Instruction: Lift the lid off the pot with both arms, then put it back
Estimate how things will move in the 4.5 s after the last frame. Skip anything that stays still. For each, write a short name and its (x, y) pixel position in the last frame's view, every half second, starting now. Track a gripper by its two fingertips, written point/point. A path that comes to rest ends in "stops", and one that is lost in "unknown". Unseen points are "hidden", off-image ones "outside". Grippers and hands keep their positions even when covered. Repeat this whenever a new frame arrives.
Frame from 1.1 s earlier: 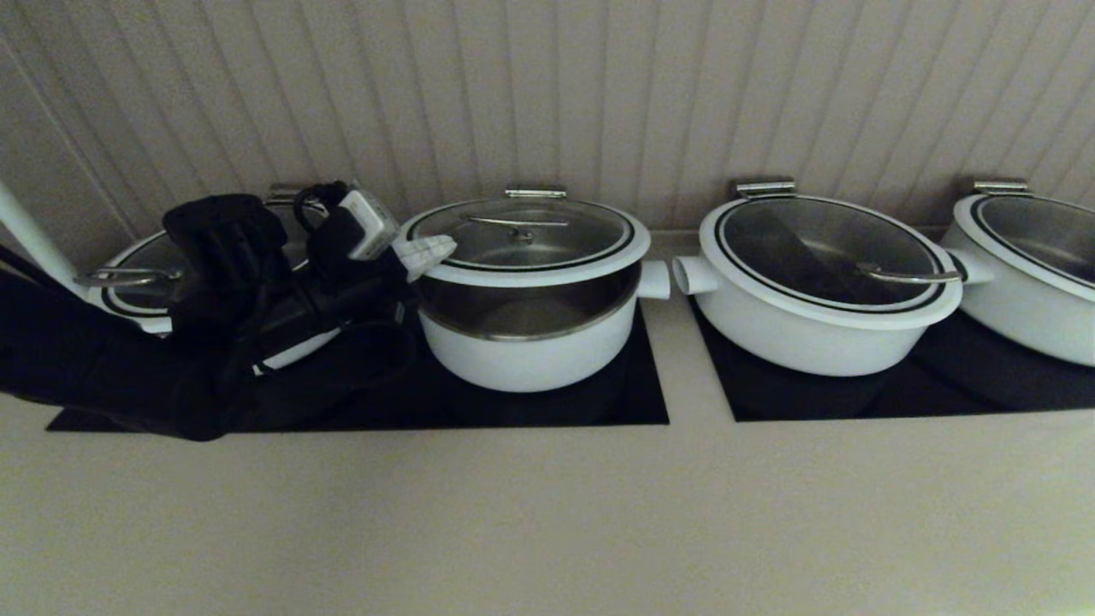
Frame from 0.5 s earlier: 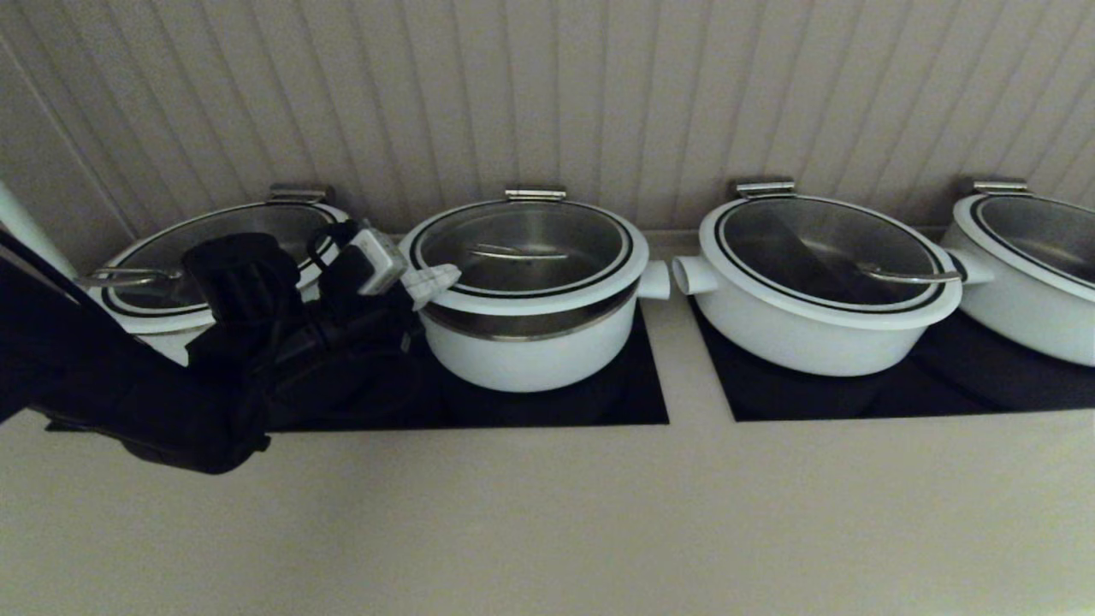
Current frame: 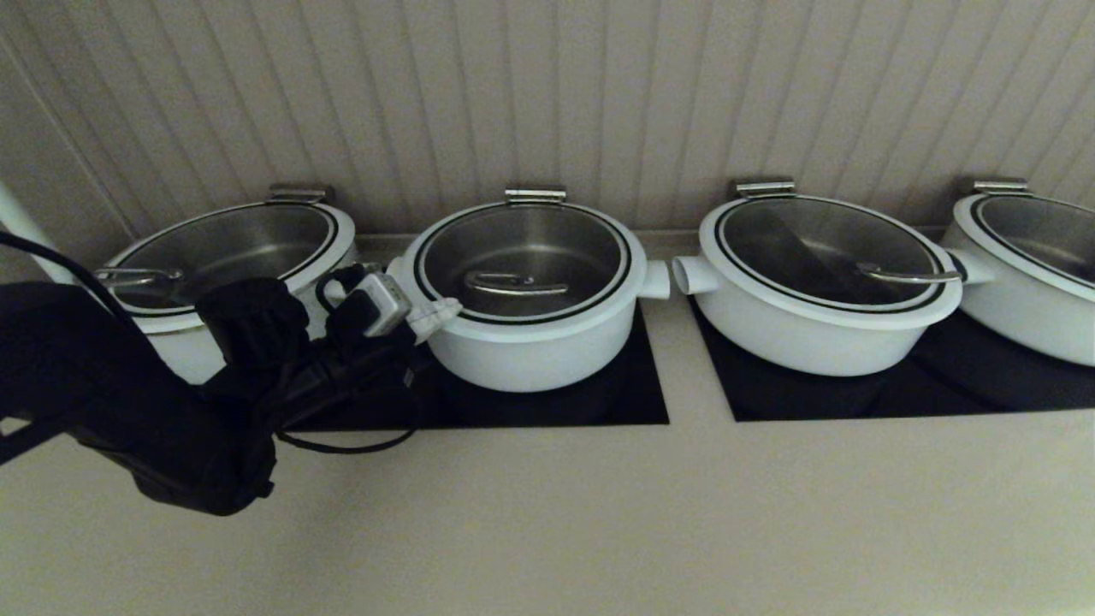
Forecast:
robot's left gripper: (458, 300)/(460, 302) (462, 316)/(463, 318) (453, 297)/(455, 299) (421, 232)/(423, 235) (285, 196)/(289, 199) (93, 457)/(98, 458) outside outside stops

